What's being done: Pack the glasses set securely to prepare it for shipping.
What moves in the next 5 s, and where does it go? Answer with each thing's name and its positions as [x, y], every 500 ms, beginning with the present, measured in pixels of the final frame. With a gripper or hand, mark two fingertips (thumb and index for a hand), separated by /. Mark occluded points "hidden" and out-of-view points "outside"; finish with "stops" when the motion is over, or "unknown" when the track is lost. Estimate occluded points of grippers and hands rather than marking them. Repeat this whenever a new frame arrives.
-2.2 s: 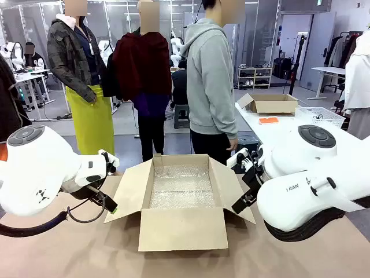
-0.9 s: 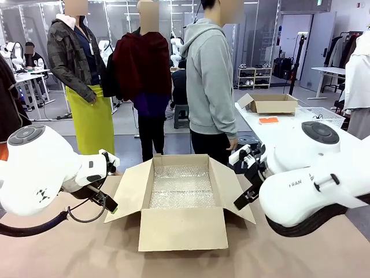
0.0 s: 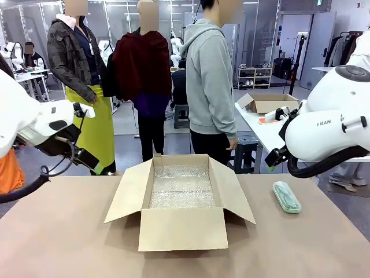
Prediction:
green glasses case: [287, 197] [287, 197] [287, 197] [287, 197] [287, 197] [287, 197] [287, 197] [287, 193] [289, 183] [284, 175] [271, 169]
hand on the left: [235, 148]/[229, 150] [235, 148]/[229, 150] [235, 148]/[229, 150] [238, 143]/[232, 144] [251, 127]/[247, 131] [272, 113]/[271, 118] [293, 100]/[294, 105] [295, 92]/[298, 96] [269, 92]/[273, 94] [261, 92]/[263, 97] outside
hand on the right: outside outside outside [254, 110]/[258, 112] [258, 116]/[264, 116] outside outside outside [245, 97]/[250, 98] outside outside
robot's left gripper: [100, 171]/[81, 162] [93, 157]/[75, 148] stops
robot's right gripper: [293, 161]/[270, 169] [298, 164]/[275, 168] [300, 173]/[279, 176] [300, 177]/[278, 179] [299, 181]/[278, 183] [298, 191]/[276, 192] [295, 199]/[275, 199] [291, 199]/[279, 198] [292, 189]/[278, 189] [287, 174]/[273, 175] [266, 167]/[262, 174]

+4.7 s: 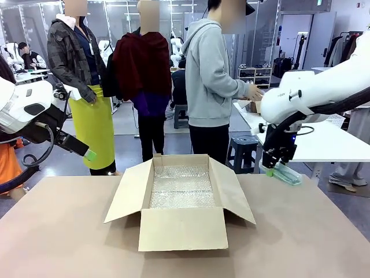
green glasses case: [281, 173] [264, 166] [224, 165] [203, 167] [199, 171] [192, 178] [186, 185] [187, 186] stops
hand on the left: [262, 93]/[263, 98] outside outside outside outside outside [265, 103]/[270, 108] [263, 102]/[269, 107] stops
robot's right gripper: [280, 171]/[269, 175] [260, 165]/[259, 173] [208, 163]/[209, 172] [197, 169]/[198, 177] [197, 168]/[198, 176] [187, 174]/[189, 182] [181, 185]/[182, 192] [184, 181]/[185, 191] stops

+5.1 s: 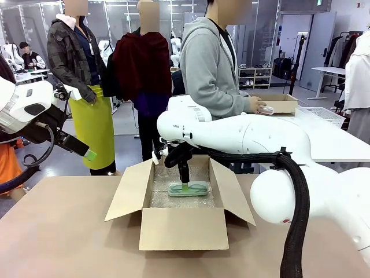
pink glasses case: [262, 109] hidden hidden [276, 144] [283, 166] [289, 188] [290, 193] stops
hand on the left: [261, 101]/[267, 105] outside outside [275, 144]/[284, 143] [281, 162]/[292, 164] [286, 181]/[300, 186] [261, 158]/[262, 165] [216, 155]/[211, 160] [273, 136]/[276, 141] [280, 143]/[285, 147] [270, 134]/[272, 139]
robot's right gripper: [183, 179]/[185, 190] [181, 165]/[183, 175] [190, 140]/[188, 151] [224, 139]/[218, 149] [266, 153]/[255, 164] [303, 175]/[286, 184] [317, 181]/[297, 189] [319, 187]/[298, 194] [322, 187]/[301, 193] [319, 186]/[299, 193] [313, 176]/[294, 182]

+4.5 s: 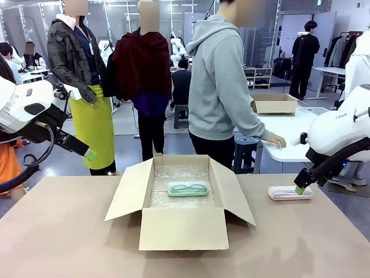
pink glasses case: [290, 193] [290, 193] [290, 193] [290, 193] [290, 193] [290, 193] [290, 193] [290, 193] [290, 191] [290, 189] [289, 166]
hand on the left: [280, 143]/[285, 147] [270, 134]/[272, 139] [260, 125]/[259, 131] [268, 124]/[267, 131] [280, 126]/[280, 132] [284, 127]/[283, 134] [282, 129]/[281, 136] [281, 131]/[278, 138] [277, 125]/[276, 131] [273, 120]/[274, 124] [271, 111]/[273, 115]
hand on the right: outside outside outside outside [279, 111]/[284, 114] [279, 108]/[285, 110] [279, 104]/[285, 104] [278, 100]/[285, 98] outside outside outside
robot's right gripper: [319, 186]/[299, 193] [313, 176]/[294, 182] [306, 171]/[288, 177] [296, 168]/[290, 180] [296, 174]/[304, 188] [291, 175]/[295, 190] [288, 181]/[293, 196] [288, 187]/[294, 200] [290, 191]/[292, 198] [289, 186]/[293, 195] [291, 162]/[294, 170]

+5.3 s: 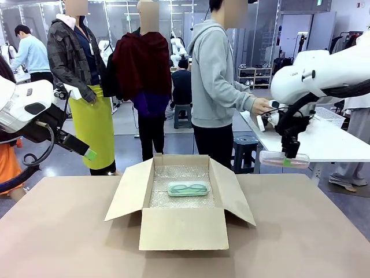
pink glasses case: [284, 159] [238, 164] [204, 173] [190, 186] [187, 195] [187, 198] stops
robot's left gripper: [93, 157]/[75, 147] [93, 156]/[75, 147] [93, 156]/[75, 147] [93, 156]/[75, 147] [93, 156]/[75, 147] [93, 156]/[75, 147] [93, 156]/[75, 147] [93, 156]/[75, 147] [93, 156]/[75, 147] [94, 165]/[76, 161] [98, 169]/[85, 178]
robot's right gripper: [283, 158]/[286, 166] [240, 158]/[241, 167] [203, 171]/[203, 180] [192, 185]/[191, 194] [188, 193]/[187, 203] [188, 189]/[186, 202] [188, 188]/[185, 201] [188, 188]/[186, 202] [188, 188]/[186, 201] [195, 170]/[193, 183] [214, 156]/[209, 168]

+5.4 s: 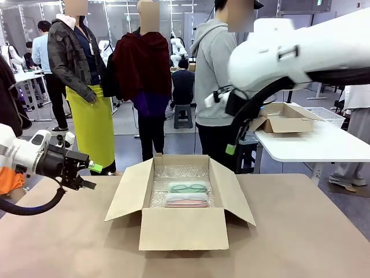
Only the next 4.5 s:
robot's left gripper: [102, 170]/[95, 185] [102, 173]/[99, 190] [103, 173]/[100, 190] [103, 173]/[100, 190] [106, 176]/[103, 193] [117, 178]/[114, 195] [123, 176]/[121, 193] [127, 179]/[127, 187] [127, 177]/[127, 183] [127, 180]/[127, 180]
robot's right gripper: [240, 141]/[229, 153] [268, 139]/[249, 147] [278, 152]/[257, 158] [276, 149]/[255, 156] stops

